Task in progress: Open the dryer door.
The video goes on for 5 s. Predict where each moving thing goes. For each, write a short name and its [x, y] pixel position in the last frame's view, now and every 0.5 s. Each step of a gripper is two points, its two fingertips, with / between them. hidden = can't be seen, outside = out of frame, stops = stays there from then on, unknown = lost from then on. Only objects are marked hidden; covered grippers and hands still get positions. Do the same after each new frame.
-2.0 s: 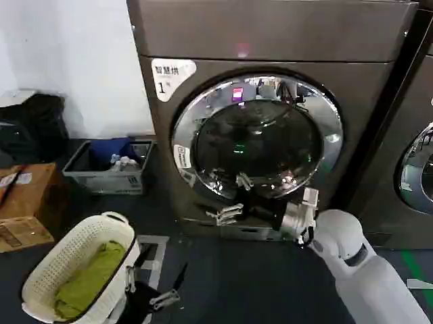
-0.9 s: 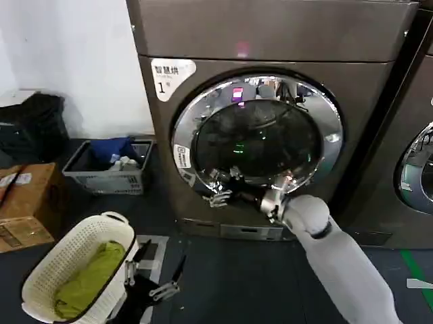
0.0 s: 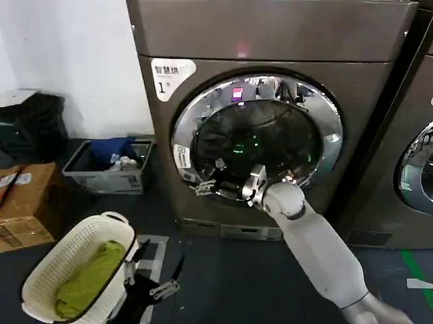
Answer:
round glass dryer door with chrome rim: [257, 138] [257, 138] [256, 144] [256, 151] [257, 158] [259, 163] [261, 168] [263, 172] [265, 174] stops
robot's left gripper: [153, 242]/[181, 254] [153, 242]/[182, 254] [155, 241]/[183, 253] [150, 235]/[178, 246] [146, 232]/[174, 243] [128, 220]/[154, 232] [115, 201]/[140, 211] [121, 189]/[144, 201] [126, 185]/[149, 198] [137, 179]/[158, 194] [162, 177]/[180, 195]
robot's right gripper: [181, 171]/[195, 155] [173, 174]/[187, 158] [173, 186]/[185, 166] [177, 206]/[186, 184] [183, 221]/[188, 196] [190, 237]/[192, 208] [202, 252]/[199, 221] [218, 271]/[211, 238] [226, 271]/[218, 237] [235, 280]/[227, 244] [260, 274]/[257, 238]

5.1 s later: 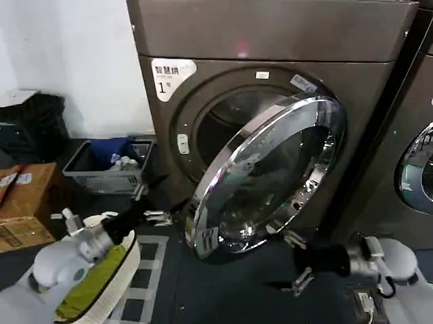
round glass dryer door with chrome rim: [266, 176] [266, 176] [271, 183] [282, 192] [294, 201] [315, 210] [336, 219] [361, 222] [378, 223] [389, 220] [400, 217]
robot's left gripper: [167, 177]/[185, 195] [186, 174]/[201, 194] [206, 174]/[220, 196] [225, 185]/[237, 209] [242, 196]/[254, 223] [263, 211]/[273, 241] [283, 221]/[292, 253] [306, 228]/[316, 262] [329, 243]/[339, 278] [340, 243]/[350, 277] [367, 245]/[379, 280]
robot's right gripper: [268, 272]/[265, 237] [311, 259]/[316, 228] [366, 240]/[381, 215] outside outside outside outside outside stops

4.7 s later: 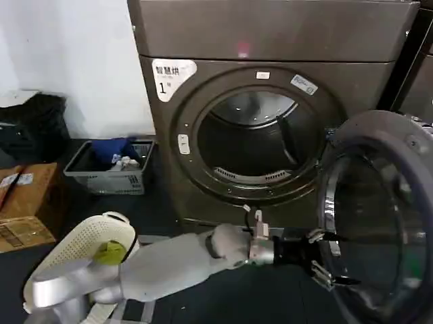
round glass dryer door with chrome rim: [393, 219] [405, 216] [413, 212] [416, 207] [417, 205] stops
robot's left gripper: [348, 244]/[358, 278] [378, 248]/[392, 283] [397, 241]/[414, 277] [412, 228]/[431, 263] [408, 220]/[428, 252] [394, 212]/[414, 243] [396, 210]/[416, 241] outside [393, 213]/[411, 249] [354, 210]/[367, 246] [310, 206]/[320, 240]

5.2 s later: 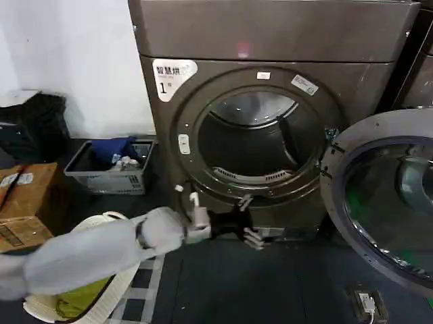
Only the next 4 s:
robot's left gripper: [287, 204]/[296, 235] [237, 207]/[245, 236] [187, 221]/[190, 248] [149, 222]/[151, 247] [124, 232]/[126, 257] [100, 246]/[101, 271] [83, 253]/[84, 279] [74, 257]/[74, 283] [71, 259]/[71, 285]

